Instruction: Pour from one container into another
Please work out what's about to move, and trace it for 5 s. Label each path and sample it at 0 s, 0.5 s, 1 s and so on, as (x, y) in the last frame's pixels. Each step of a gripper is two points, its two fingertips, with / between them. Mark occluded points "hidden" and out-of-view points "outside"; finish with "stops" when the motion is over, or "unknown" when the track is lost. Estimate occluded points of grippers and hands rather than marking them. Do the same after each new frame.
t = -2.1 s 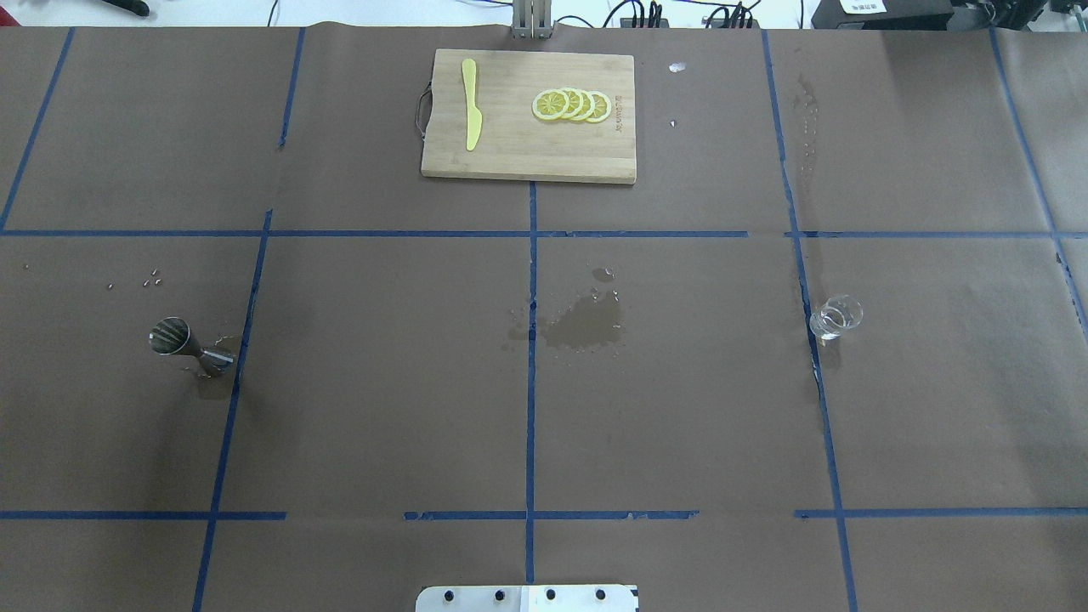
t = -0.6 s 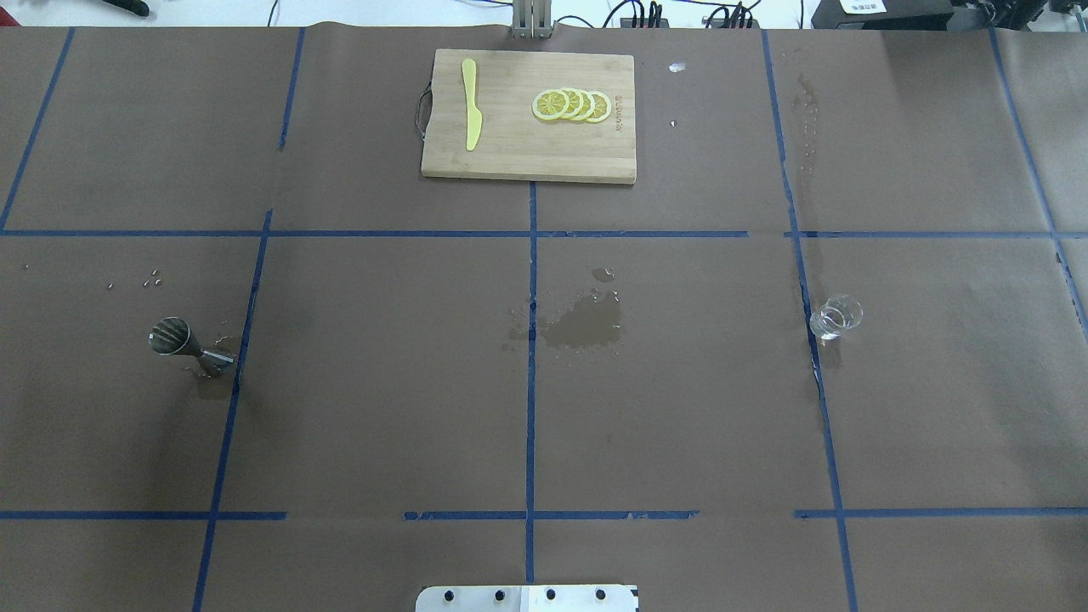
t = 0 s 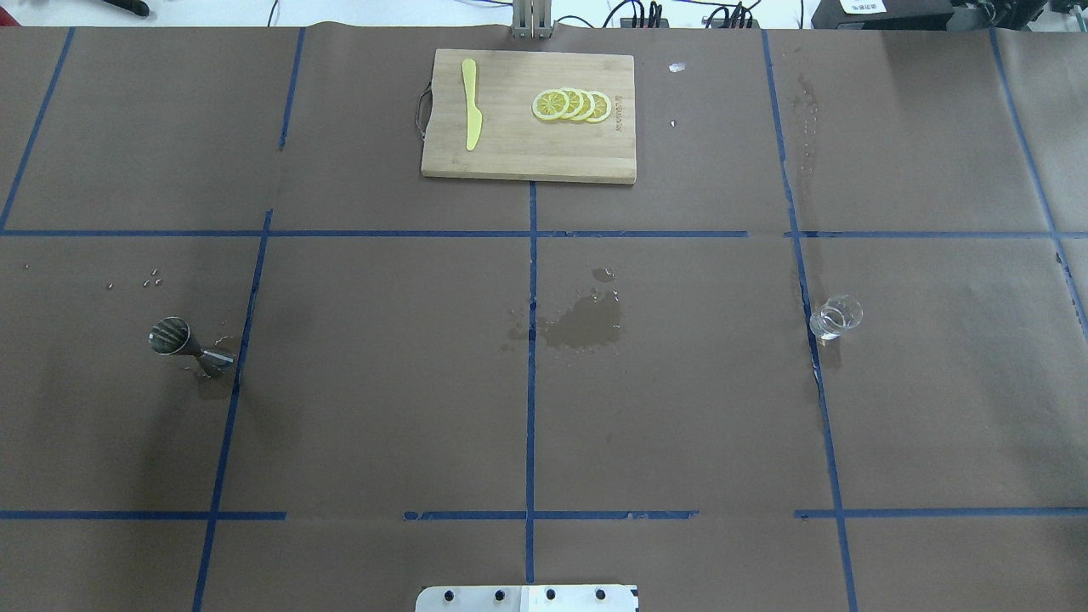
robot's left gripper: outside outside outside outside/(37, 230) (27, 226)/(82, 250) (73, 258)/(134, 275) (113, 298)/(176, 315) (146, 328)/(209, 345) (168, 335)/(229, 351) (173, 338)/(232, 353) (189, 338)/(221, 346)

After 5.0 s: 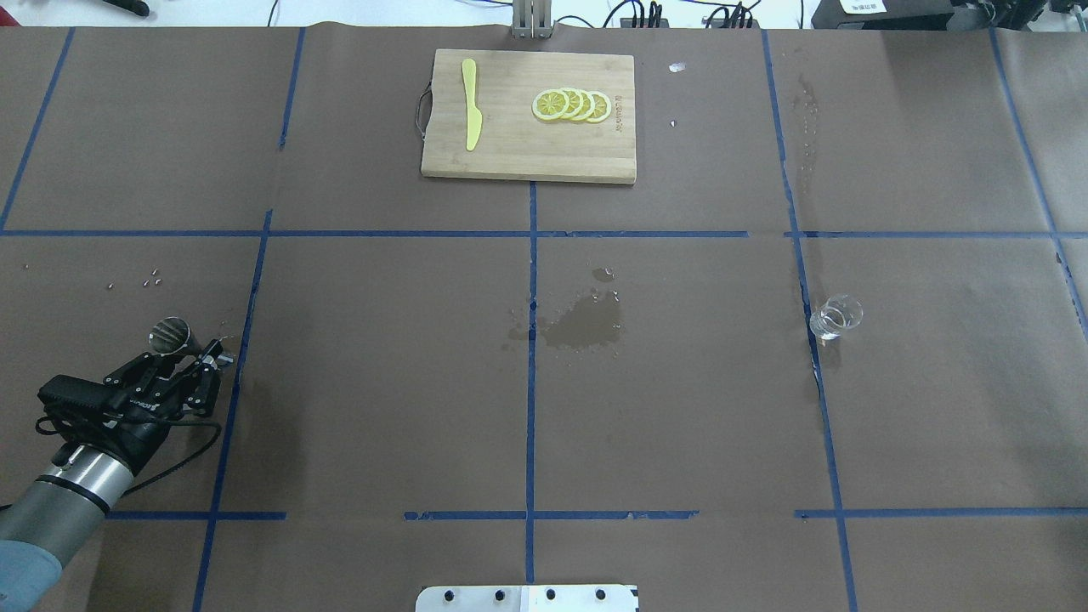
steel jigger: (190, 347) (190, 346) (186, 340) (190, 336) (202, 341) (242, 343) (308, 331) (426, 297) (508, 272) (531, 267) (532, 269)
robot's left gripper: (188, 338)/(222, 346) (192, 338)/(218, 344) (195, 335)/(208, 338) (200, 331)/(213, 334) (217, 339)/(230, 347) (256, 336)/(264, 349) (334, 331)/(336, 348) (465, 293)/(467, 309) (529, 271)/(532, 287) (537, 273)/(540, 288) (537, 275)/(540, 290)
robot's right gripper: outside outside outside outside outside outside outside outside outside (1020, 243)/(1084, 239) (931, 251)/(996, 244)

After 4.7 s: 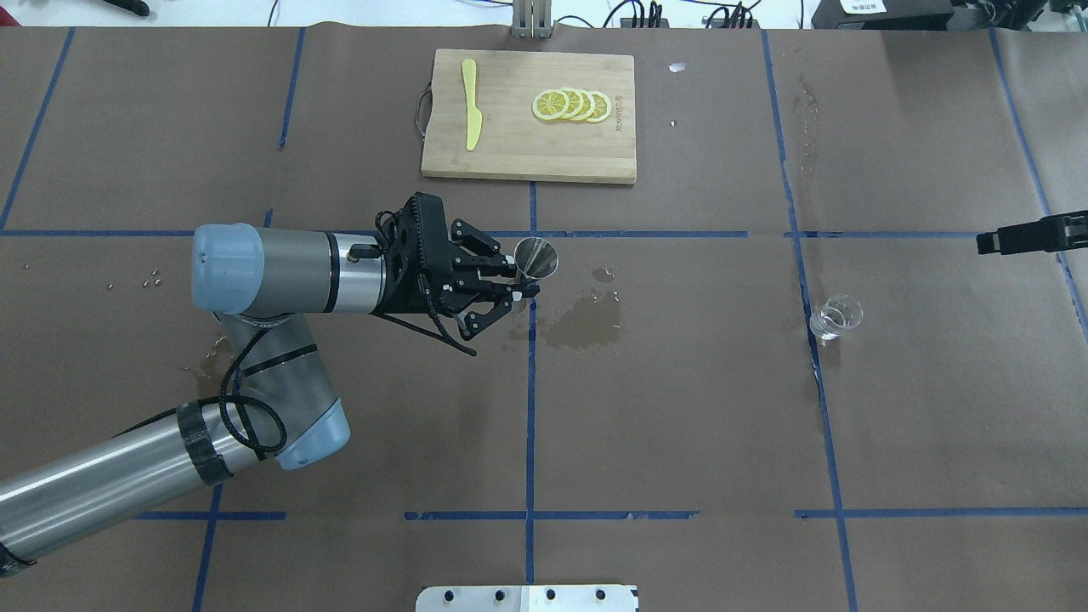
robot's right gripper: (982, 243)/(1045, 234) (899, 263)/(968, 256) (849, 290)/(918, 282) (840, 309)/(906, 300) (821, 315)/(885, 307) (807, 317)/(869, 310) (800, 320)/(862, 313) (806, 316)/(849, 311) (810, 313)/(843, 309) (807, 312)/(840, 308) (804, 304)/(837, 296)

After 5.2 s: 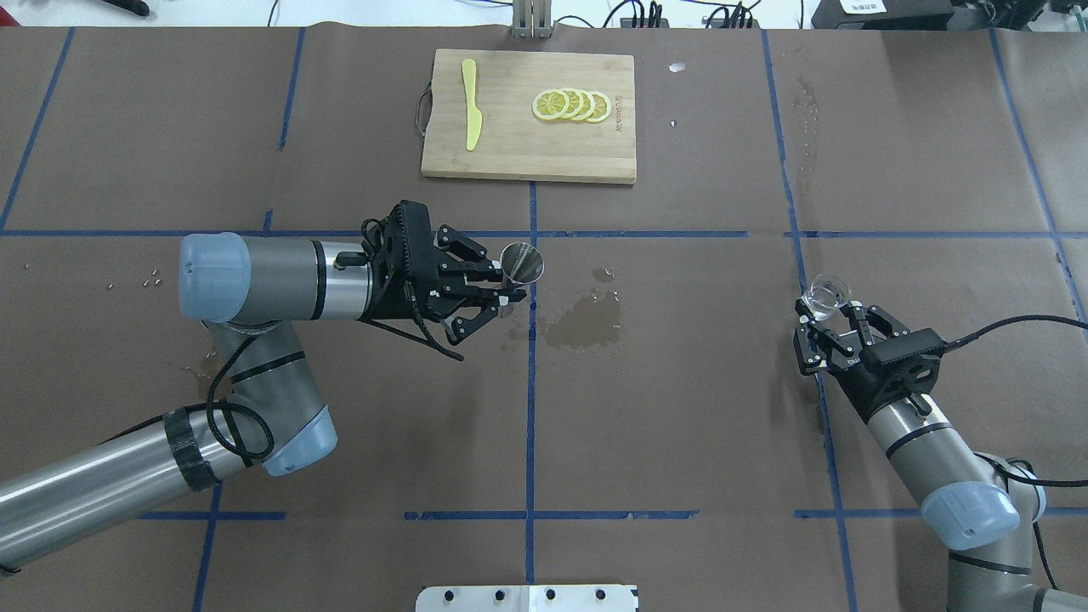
clear glass measuring cup: (824, 299) (778, 273) (737, 252) (694, 233) (630, 222) (606, 240) (591, 251) (583, 251) (574, 247) stops
robot's right gripper: (798, 297)/(831, 287) (752, 271)/(786, 257) (698, 248)/(734, 232) (670, 233)/(709, 217) (606, 223)/(646, 204) (588, 240)/(627, 220) (575, 254)/(613, 233) (569, 251)/(606, 230) (562, 248)/(599, 227) (568, 245)/(603, 223) (573, 243)/(604, 218)

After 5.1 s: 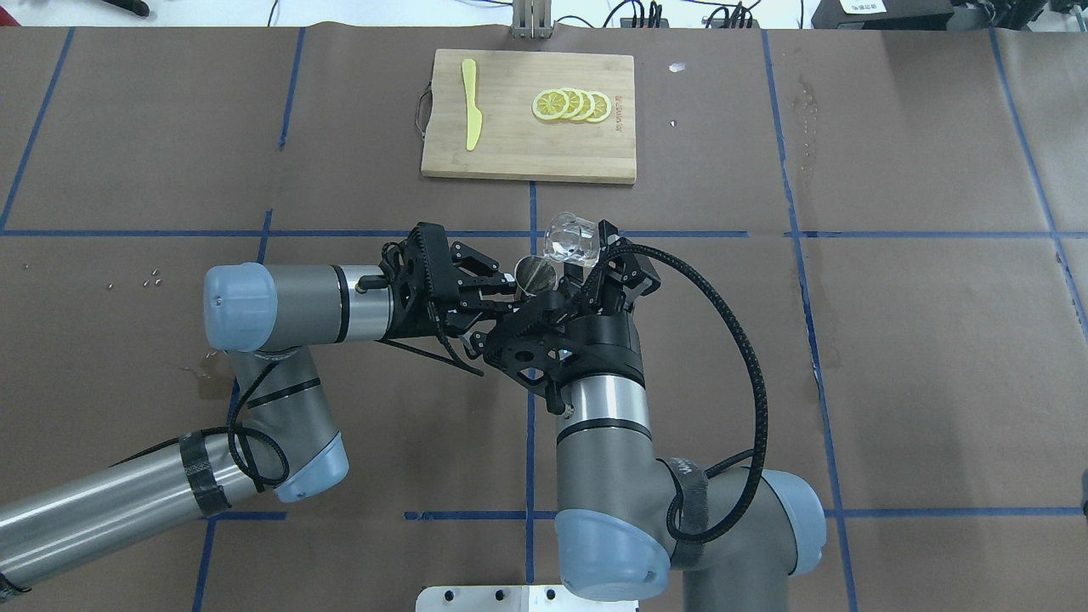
clear glass measuring cup: (571, 243) (571, 246) (573, 248) (575, 248) (574, 248) (571, 247) (568, 244) (565, 237) (564, 230) (575, 216) (601, 212)
robot's right gripper: (574, 244)/(604, 219) (577, 249)/(603, 222) (580, 250)/(603, 222) (584, 247)/(605, 220) (584, 247)/(604, 219) (584, 247)/(603, 219) (578, 244)/(598, 216) (573, 239)/(596, 209) (560, 230)/(590, 201) (562, 216)/(599, 191) (593, 216)/(633, 194)

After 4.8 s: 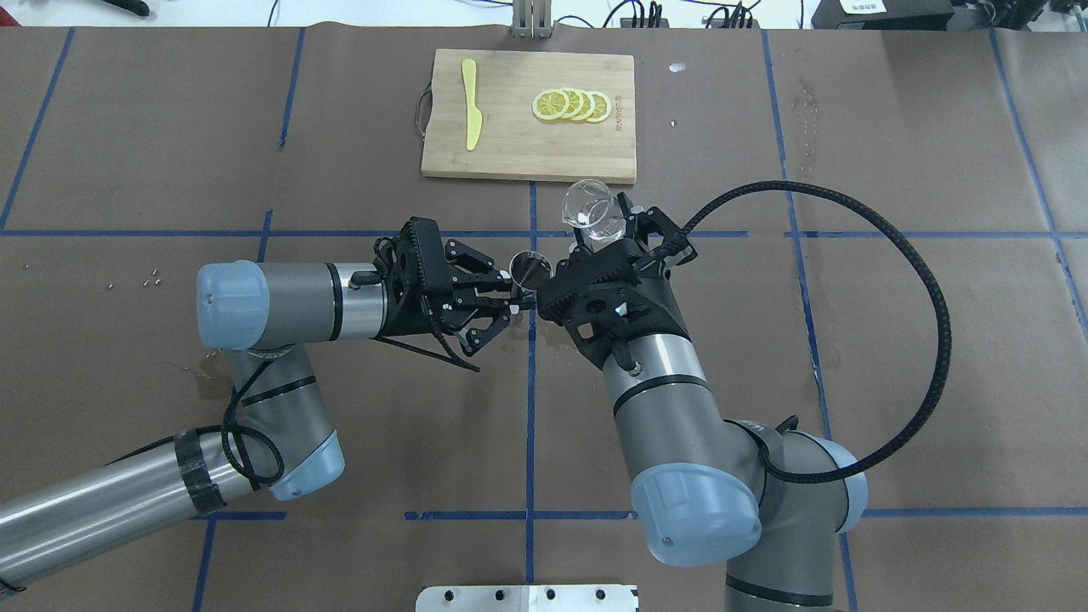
steel jigger: (527, 282) (524, 276) (477, 262) (404, 247) (302, 266) (217, 275) (181, 268) (170, 277) (165, 297) (160, 316) (151, 323)
clear glass measuring cup: (593, 211) (616, 214) (623, 216) (627, 219) stops
robot's left gripper: (532, 288)/(536, 303) (528, 282)/(533, 296) (487, 268)/(492, 282) (421, 252)/(426, 266) (322, 265)/(328, 279) (233, 278)/(240, 291) (192, 262)/(202, 272) (175, 270)/(185, 278) (181, 296)/(192, 303) (175, 313)/(187, 319) (159, 322)/(172, 327)
robot's right gripper: (582, 215)/(621, 192) (604, 217)/(645, 195) (608, 217)/(648, 195) (612, 222)/(652, 200) stops

